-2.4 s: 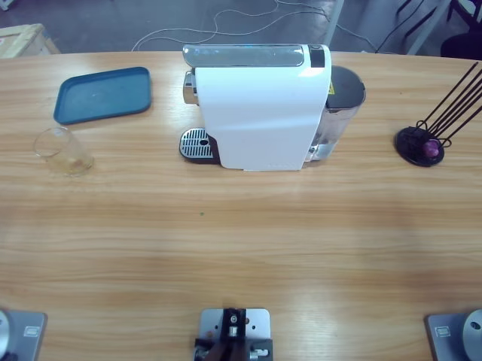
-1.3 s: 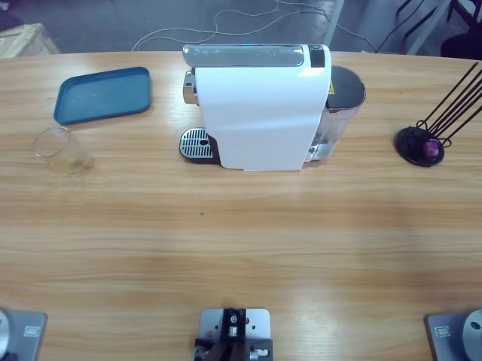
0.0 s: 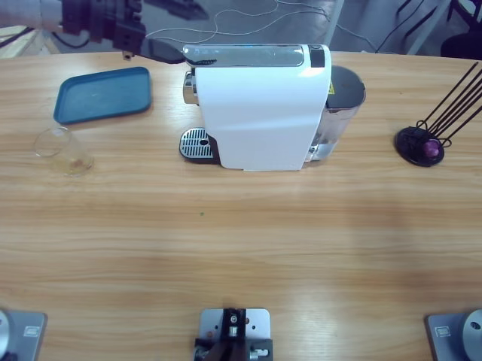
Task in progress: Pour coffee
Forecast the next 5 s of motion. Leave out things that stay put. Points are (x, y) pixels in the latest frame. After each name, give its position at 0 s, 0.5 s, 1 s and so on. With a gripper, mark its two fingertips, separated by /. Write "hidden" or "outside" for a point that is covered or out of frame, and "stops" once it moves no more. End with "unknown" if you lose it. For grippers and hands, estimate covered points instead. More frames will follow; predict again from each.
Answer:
chrome coffee machine lid: (243, 56) (243, 56) (245, 54) (300, 21) stops
purple coffee capsule: (431, 148) (431, 148) (431, 148) (431, 148) (431, 148) (431, 148) (431, 148) (432, 147) (434, 146) (443, 138) (453, 128)
left gripper: (186, 59)/(208, 17) (197, 56)/(200, 50) (196, 54)/(199, 47) outside (120, 105)/(81, 72) (131, 100)/(88, 71) (143, 96)/(95, 69) (148, 94)/(98, 68) (148, 93)/(98, 68) (148, 97)/(98, 72) (148, 102)/(98, 77)
right gripper: outside outside outside outside (436, 133)/(461, 129) (428, 141)/(454, 134) (420, 148)/(447, 139) (419, 151)/(442, 142) (423, 151)/(438, 143) (432, 144)/(446, 136) (443, 134)/(456, 126)

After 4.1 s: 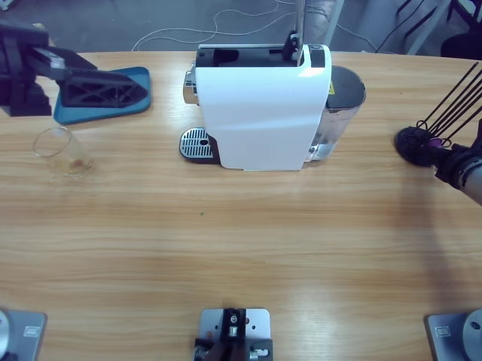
purple coffee capsule: (435, 146) (445, 136) (455, 125) (471, 109) hidden (399, 20) (206, 10) (212, 30) (216, 40) (220, 50) hidden
left gripper: (148, 93)/(98, 68) (148, 98)/(98, 73) (148, 103)/(98, 78) (148, 108)/(99, 82) (147, 115)/(98, 91) (55, 96)/(9, 50) (30, 75)/(0, 38) (33, 76)/(0, 38) (39, 82)/(2, 43) (45, 87)/(4, 49) (47, 91)/(5, 53)
right gripper: (424, 151)/(438, 144) (434, 142)/(448, 134) (445, 132)/(459, 124) (460, 117)/(474, 108) outside (386, 43)/(418, 11) (209, 27)/(218, 3) (217, 47)/(225, 22) (221, 55)/(228, 32) (224, 63)/(230, 43) (240, 70)/(253, 43)

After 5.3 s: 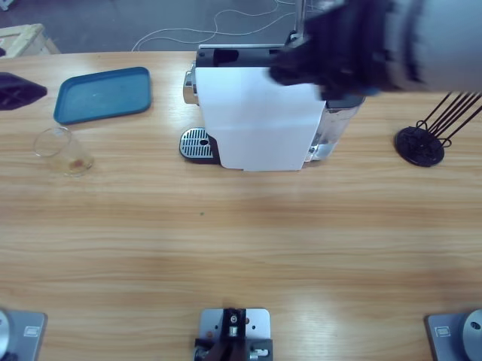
chrome coffee machine lid: (300, 21) (300, 21) (282, 20) (248, 31) (241, 41) (241, 43) (240, 44) (240, 45) (240, 46) (242, 53) (243, 56)
left gripper: (47, 91)/(5, 53) (53, 99)/(13, 56) (56, 117)/(16, 71) (54, 117)/(14, 72) (54, 117)/(14, 72) (54, 118)/(14, 73) (54, 119)/(14, 74) (54, 120)/(15, 74) (55, 122)/(16, 77) (56, 123)/(17, 78) (50, 113)/(5, 72)
right gripper: (270, 74)/(285, 47) outside outside (198, 6)/(203, 0) (198, 31)/(201, 23) (197, 33)/(200, 25) (194, 35)/(197, 26) (194, 30)/(197, 23) (200, 38)/(203, 30) (193, 53)/(196, 44) (185, 37)/(191, 27)

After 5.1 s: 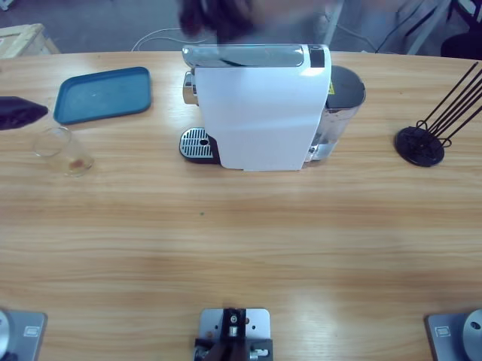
clear glass cup: (64, 152) (64, 152) (64, 152) (64, 149) (65, 142) (73, 123) (75, 119) stops
left gripper: (48, 110)/(1, 70) (19, 130)/(0, 105) (58, 152)/(15, 129) (71, 153)/(41, 135) (76, 149)/(56, 137) (43, 124)/(26, 120) (49, 118)/(7, 103) (71, 115)/(31, 97) (84, 112)/(48, 95) (92, 108)/(60, 92) (96, 107)/(71, 92)
right gripper: (183, 30)/(191, 19) (253, 15)/(316, 0) (278, 65)/(348, 36) (280, 71)/(350, 41) (282, 78)/(351, 46) (285, 86)/(351, 56) (282, 102)/(347, 73) (277, 121)/(337, 94) (270, 133)/(326, 108) (264, 139)/(317, 115) (259, 142)/(311, 119)

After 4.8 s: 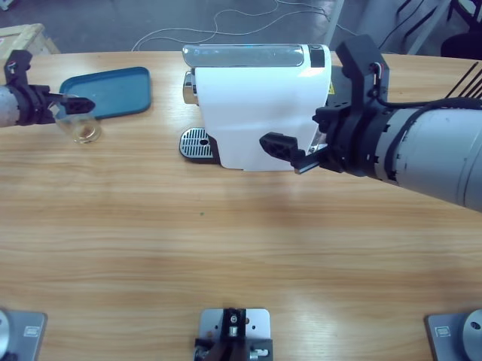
clear glass cup: (75, 119) (78, 120) (99, 109) (125, 95) (162, 116) (182, 123) (188, 128) stops
left gripper: (96, 105)/(66, 89) (98, 111)/(79, 98) (120, 107)/(100, 87) (147, 101)/(123, 71) (180, 124)/(164, 94) (198, 130)/(184, 103) (205, 135)/(190, 106) (183, 132)/(165, 97) (139, 146)/(116, 106) (101, 167)/(73, 126) (104, 167)/(75, 126)

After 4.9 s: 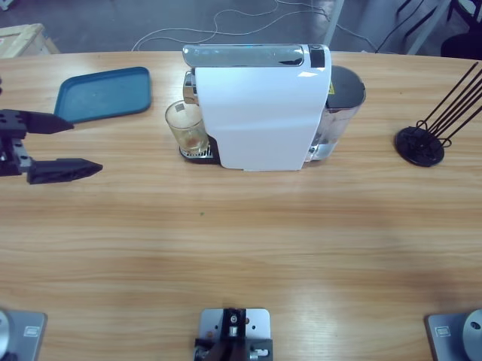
left gripper: (103, 167)/(75, 126) (108, 166)/(79, 126) (112, 164)/(83, 125) (116, 167)/(88, 127) (118, 168)/(90, 128) (119, 168)/(91, 129) (120, 167)/(93, 129) (122, 168)/(94, 130) (123, 169)/(96, 131) (124, 171)/(97, 132) (125, 174)/(98, 134)
right gripper: outside outside (321, 11)/(325, 8) (316, 31)/(320, 27) (316, 41)/(319, 37) (320, 41)/(323, 37) (317, 43)/(321, 39) (314, 46)/(322, 41) (307, 42)/(336, 32) (299, 38)/(349, 24) (301, 34)/(360, 18)

